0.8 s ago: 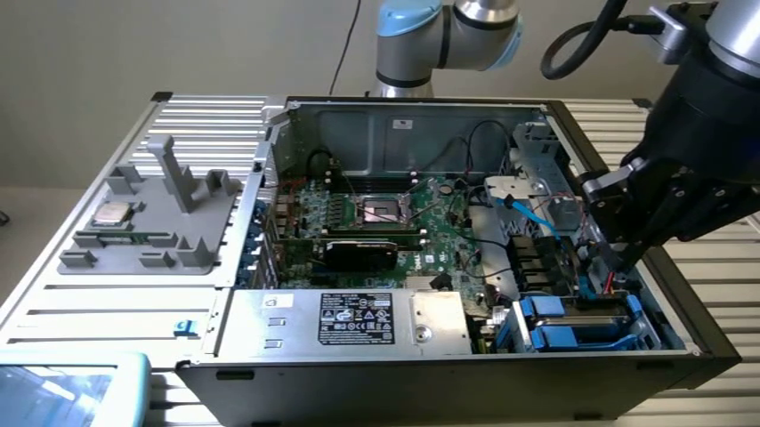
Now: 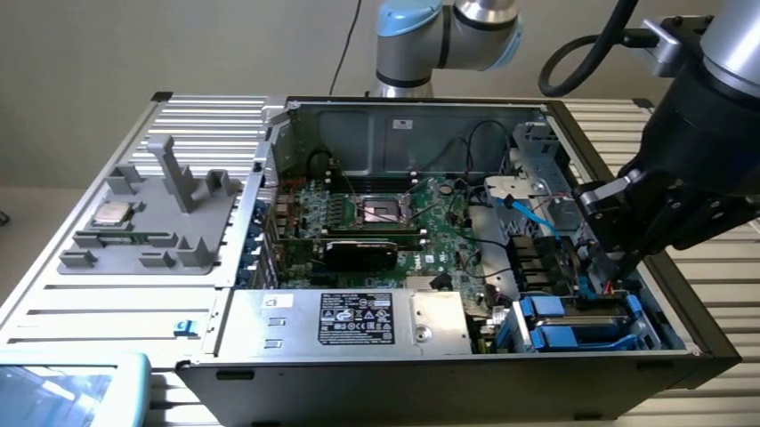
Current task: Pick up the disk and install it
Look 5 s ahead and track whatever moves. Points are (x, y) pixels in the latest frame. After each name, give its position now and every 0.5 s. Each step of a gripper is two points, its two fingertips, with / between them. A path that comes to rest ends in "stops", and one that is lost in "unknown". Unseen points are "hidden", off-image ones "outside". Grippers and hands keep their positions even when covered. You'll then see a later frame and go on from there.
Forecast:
gripper: (611, 271)/(610, 271) (608, 281)/(607, 282) (604, 288)/(603, 288) (599, 293)/(598, 293) (595, 298)/(594, 298) (591, 303)/(590, 303) (589, 304)/(588, 304) (596, 293)/(596, 293) (611, 289)/(610, 289) (619, 289)/(618, 289) (615, 294)/(614, 295)

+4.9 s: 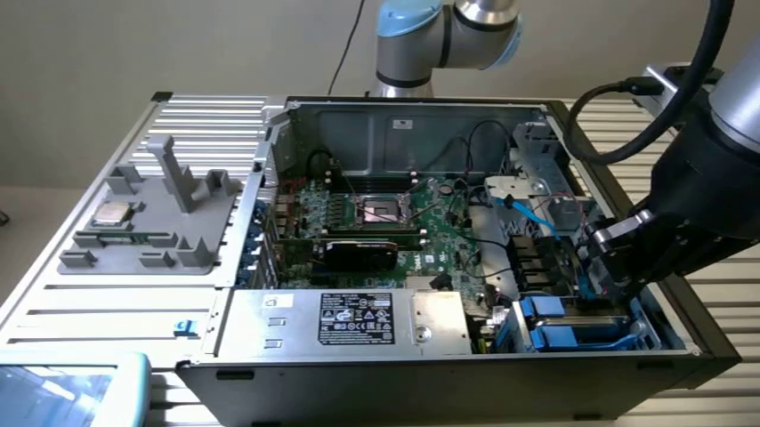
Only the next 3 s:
gripper: (615, 293)/(615, 294) (612, 299)/(611, 299) (609, 304)/(608, 304) (607, 305)/(607, 305) (618, 293)/(617, 293) (630, 279)/(630, 279) (644, 263)/(644, 263)

